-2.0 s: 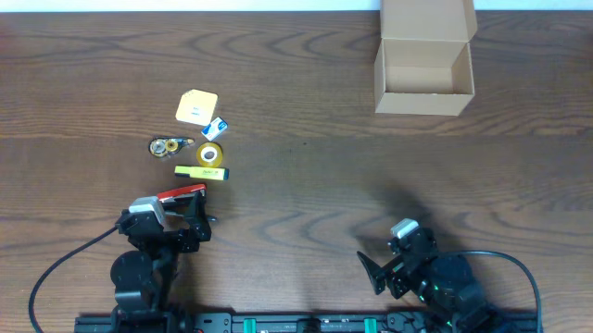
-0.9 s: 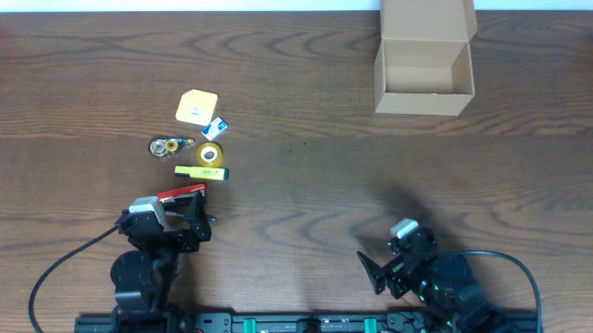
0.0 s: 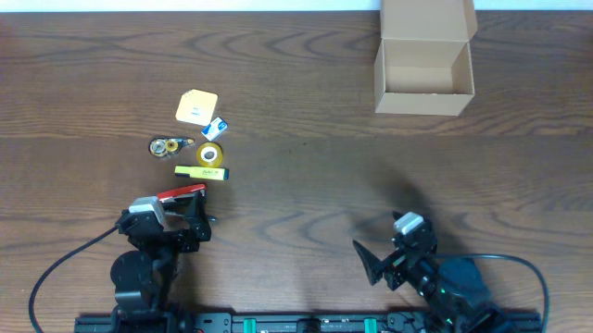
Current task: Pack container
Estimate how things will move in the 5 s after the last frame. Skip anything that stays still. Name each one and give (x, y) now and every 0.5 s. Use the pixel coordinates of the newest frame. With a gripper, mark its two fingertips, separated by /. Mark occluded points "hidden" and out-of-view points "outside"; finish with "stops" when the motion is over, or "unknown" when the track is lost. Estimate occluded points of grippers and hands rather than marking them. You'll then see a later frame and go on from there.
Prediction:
open cardboard box: (425, 56) (425, 56) (425, 56) (425, 56) (425, 56) (422, 56) (397, 66) (341, 92) (307, 105) (304, 108) (303, 111)
robot's right gripper: (355, 243)/(393, 216) (359, 221)/(385, 213) (355, 202)/(392, 196) (363, 98)/(412, 94) (361, 69)/(404, 67) (367, 82)/(386, 81) (373, 88)/(373, 87) (299, 122)/(299, 122) (263, 135)/(263, 135) (241, 135)/(287, 135) (286, 90)/(341, 89)

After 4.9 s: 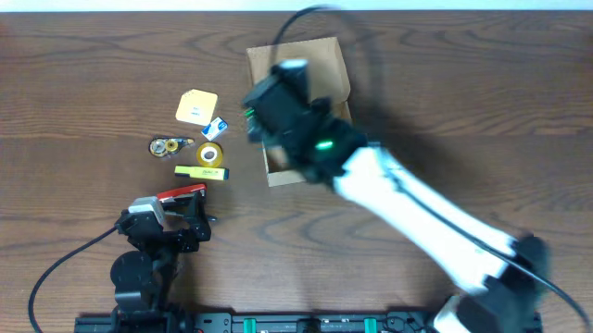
robot's right gripper: (263, 106)/(315, 103) (329, 128)/(369, 125) (321, 145)/(357, 143) (319, 151)/(356, 151) (314, 153)/(353, 155) (310, 153)/(353, 155) (337, 118)/(386, 120) (362, 143)/(406, 149) (362, 140)/(405, 146) stops

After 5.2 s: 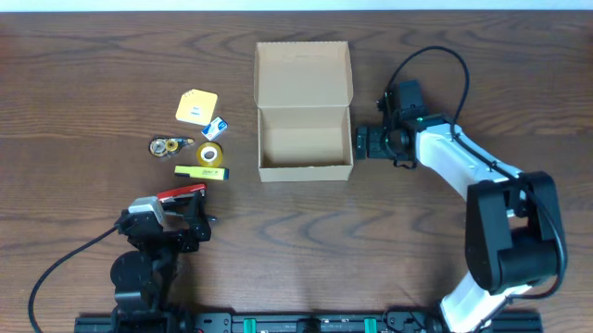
robot's left gripper: (155, 198)/(198, 194) (155, 198)/(198, 194) (155, 198)/(198, 194) (155, 198)/(198, 194) (155, 198)/(198, 194) (193, 202)/(223, 200) (163, 198)/(195, 184) (135, 137)/(177, 117) (144, 80)/(189, 82) (174, 102)/(211, 115) (177, 94)/(213, 107)

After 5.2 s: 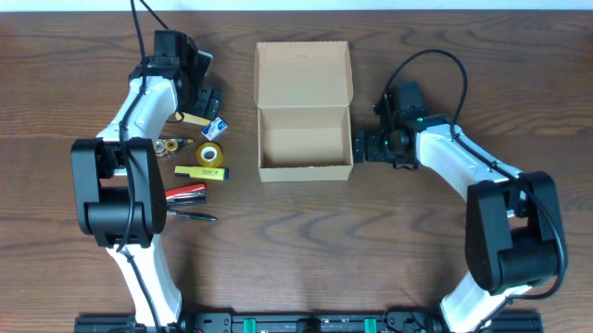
yellow sticky note pad: (196, 107) (196, 108) (196, 108) (196, 108) (191, 98) (189, 83) (222, 68) (245, 88) (258, 105) (270, 124) (283, 145)
robot's left gripper: (177, 94)/(213, 107) (178, 101)/(215, 107) (179, 105)/(216, 111) (178, 104)/(215, 109) (180, 107)/(211, 110) (166, 76)/(201, 79) (214, 56)/(251, 63) (224, 79)/(260, 87) (249, 95)/(284, 107) (246, 130)/(281, 138) (267, 137)/(300, 141)

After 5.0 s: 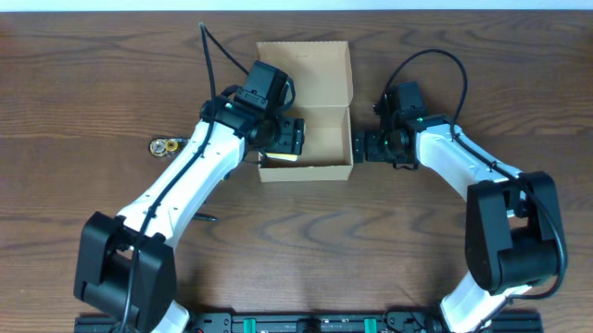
yellow sticky note pad: (283, 145) (283, 146) (283, 148) (286, 151) (289, 155) stops
robot's left gripper: (267, 137)/(300, 141) (273, 142)/(306, 142) (268, 145)/(301, 142) (269, 146)/(306, 144) (270, 147)/(310, 146) (256, 120)/(299, 125) (191, 160)/(233, 144) (164, 230)/(188, 191) (180, 207)/(193, 167) (189, 211)/(192, 178) (192, 206)/(192, 190)

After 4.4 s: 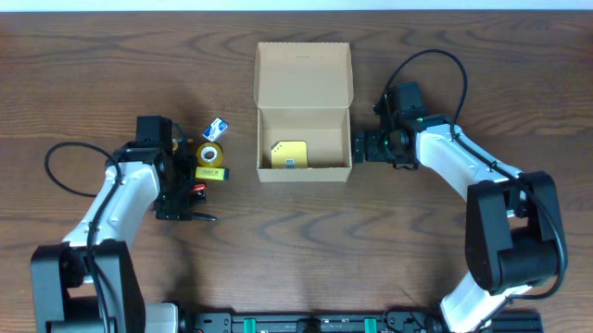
red stapler: (182, 195) (182, 196) (181, 195) hidden hidden (284, 103) (288, 115) (291, 120) (291, 123) (294, 128) (297, 133)
robot's left gripper: (188, 211)/(192, 175) (192, 208)/(192, 187) (192, 202)/(192, 193) (177, 148)/(181, 139) (211, 87)/(216, 79) (309, 109)/(314, 102) (298, 123)/(300, 114) (299, 124)/(299, 115) (297, 126)/(297, 118) (297, 134)/(298, 117) (300, 135)/(301, 117)

